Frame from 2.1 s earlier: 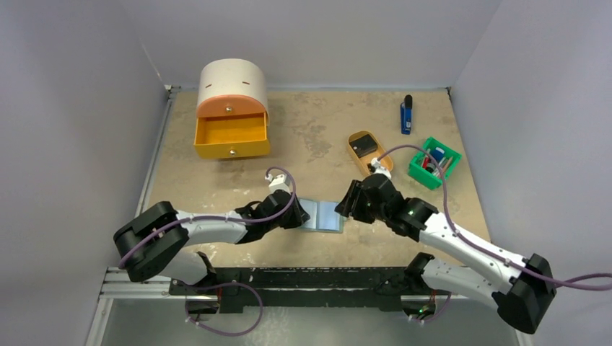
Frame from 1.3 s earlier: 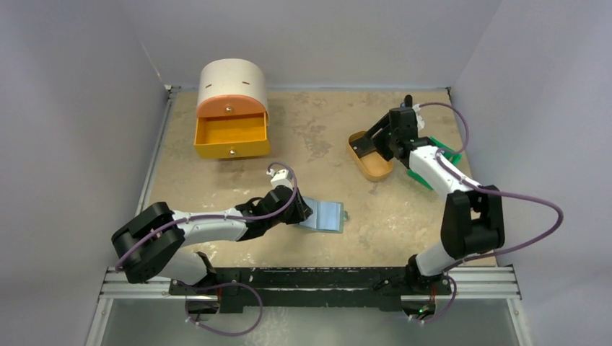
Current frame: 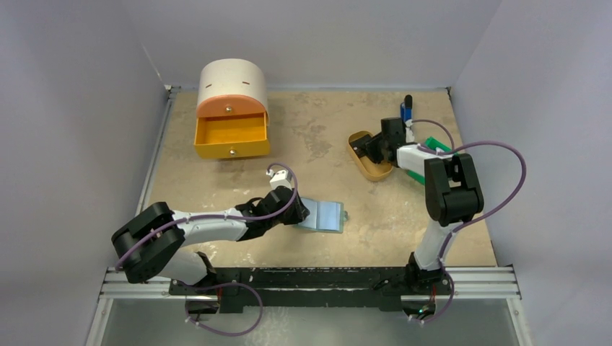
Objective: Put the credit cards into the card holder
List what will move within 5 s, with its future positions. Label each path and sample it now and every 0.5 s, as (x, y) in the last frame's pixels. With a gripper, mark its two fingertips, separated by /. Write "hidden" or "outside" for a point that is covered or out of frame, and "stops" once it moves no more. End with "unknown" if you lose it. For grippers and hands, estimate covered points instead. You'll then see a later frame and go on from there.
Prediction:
black credit card: (363, 145) (363, 145) (363, 145) (363, 145) (363, 145) (363, 145) (363, 145) (361, 142) (347, 178) (333, 211) (327, 214)
robot's left gripper: (304, 212)/(308, 211) (304, 212)/(308, 211) (304, 212)/(308, 211) (304, 213)/(308, 212) (304, 213)/(307, 212) (303, 213)/(306, 213) (301, 213)/(305, 212) (300, 208)/(304, 208) (289, 202)/(297, 201) (287, 208)/(297, 207) (292, 211)/(300, 210)
robot's right gripper: (363, 146)/(367, 153) (364, 149)/(367, 154) (362, 148)/(367, 155) (363, 151)/(365, 155) (365, 153)/(366, 154) (366, 149)/(366, 149) (365, 145)/(365, 145) (374, 131)/(374, 131) (344, 195)/(344, 195) (335, 211)/(335, 211) (332, 217)/(332, 217)

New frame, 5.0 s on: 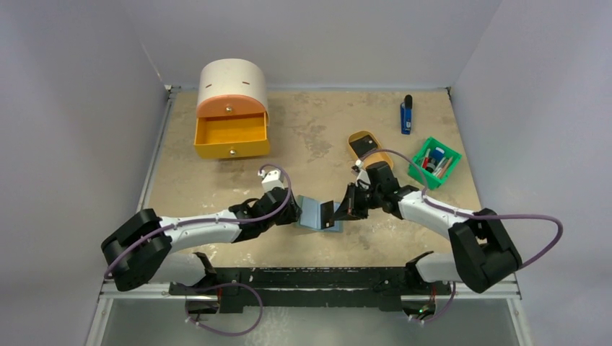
black credit card: (327, 214) (323, 215) (320, 215) (317, 214) (313, 215) (310, 214) (308, 214) stops
robot's left gripper: (292, 211)/(300, 210) (291, 213)/(297, 212) (288, 216)/(294, 215) (287, 216)/(293, 215) (288, 216)/(293, 215) (287, 215)/(292, 215) (282, 217)/(286, 216) (276, 216)/(280, 215) (283, 212)/(287, 212) (284, 212)/(288, 211) (278, 210)/(283, 210)
robot's right gripper: (332, 218)/(332, 218) (329, 218)/(329, 218) (326, 218)/(326, 218) (322, 218)/(322, 218) (319, 220)/(319, 220) (315, 217)/(315, 217) (314, 218)/(314, 218) (313, 217)/(313, 217) (309, 218)/(309, 218) (308, 216)/(313, 217) (310, 203)/(318, 205)

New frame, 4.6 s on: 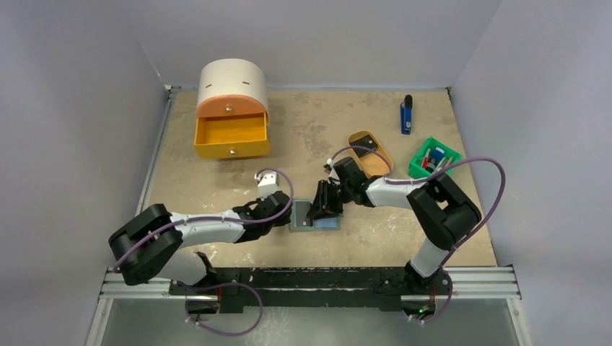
robot's left gripper: (283, 212)/(287, 212) (276, 206)/(281, 205) (273, 197)/(285, 195) (272, 200)/(283, 198) stops
robot's right gripper: (308, 215)/(313, 217) (315, 193)/(324, 194) (359, 153)/(372, 162) (363, 144)/(374, 157) (360, 143)/(369, 156) (361, 146)/(366, 153) (361, 150)/(364, 154) (362, 152)/(365, 155) (364, 153)/(365, 156) (365, 151)/(365, 151) (367, 147)/(367, 147)

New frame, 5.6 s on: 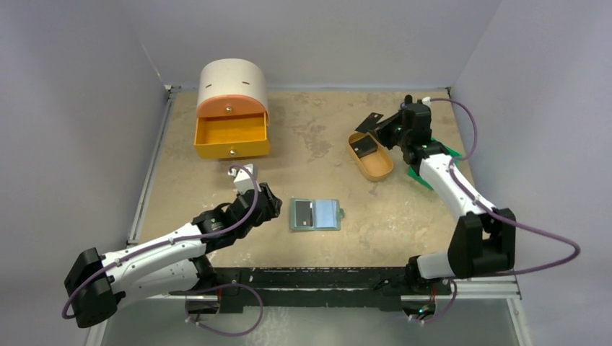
black credit card: (369, 123) (359, 129) (357, 142) (348, 162) (339, 182) (335, 188) (335, 188) (334, 190) (334, 194) (333, 196) (333, 200)
robot's left gripper: (271, 203)/(280, 201) (267, 200)/(276, 198) (268, 199)/(277, 197) (268, 199)/(277, 196) (292, 178)/(301, 178) (315, 176)/(319, 180) (320, 176)/(321, 180) (322, 178)/(322, 181) (325, 177)/(325, 178) (317, 179)/(317, 180) (309, 169)/(309, 169)
robot's right gripper: (368, 128)/(368, 128) (358, 144)/(358, 144) (360, 150)/(360, 150) (357, 141)/(357, 141) (346, 190)/(346, 190) (344, 194)/(344, 194) (343, 194)/(343, 194) (342, 196)/(342, 196) (343, 201)/(343, 201) stops

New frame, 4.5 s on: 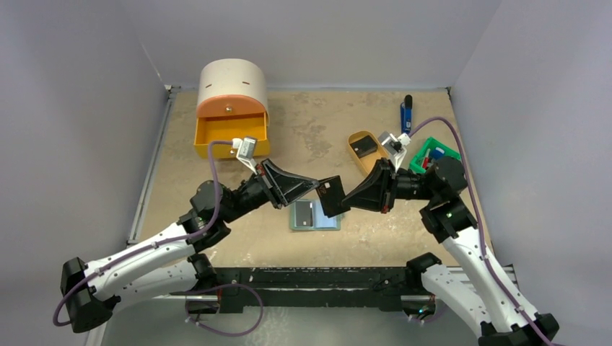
black credit card: (333, 196) (333, 200) (334, 204) (334, 204) (334, 204) (334, 204) (334, 204) (333, 204) (332, 205) (335, 186) (358, 167)
robot's left gripper: (317, 179)/(317, 179) (308, 169)/(308, 169) (325, 181)/(326, 182) (324, 182)/(324, 184) (323, 182)/(324, 184) (323, 182)/(323, 183) (324, 184)/(325, 184) (321, 184)/(321, 185) (305, 172)/(306, 172) (304, 172)/(306, 174) (299, 182)/(303, 182)
robot's right gripper: (343, 200)/(343, 200) (343, 204)/(343, 204) (344, 207)/(344, 207) (343, 207)/(343, 207) (343, 207)/(343, 207) (344, 206)/(344, 206) (344, 206)/(344, 206) (343, 205)/(343, 205) (343, 206)/(343, 206) (343, 193)/(343, 193) (365, 166)/(365, 166)

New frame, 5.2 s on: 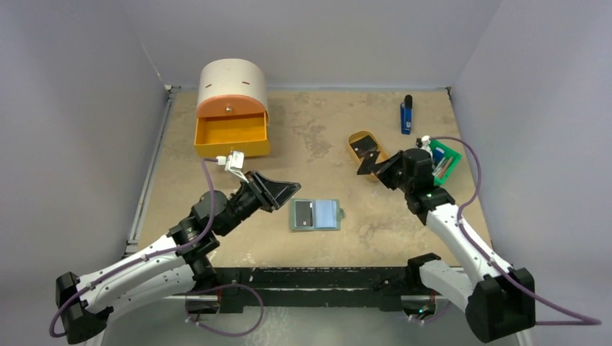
black credit card: (369, 162) (369, 146) (369, 143) (369, 143) (367, 146) stops
robot's right gripper: (371, 167)/(371, 167) (371, 148)/(371, 148) (372, 141)/(372, 141) (370, 142)/(370, 142) (368, 147)/(368, 147) (365, 148)/(366, 156) (366, 150)/(369, 161) (364, 149)/(367, 158) (366, 153)/(368, 161) (367, 156)/(368, 158) (366, 153)/(371, 163)

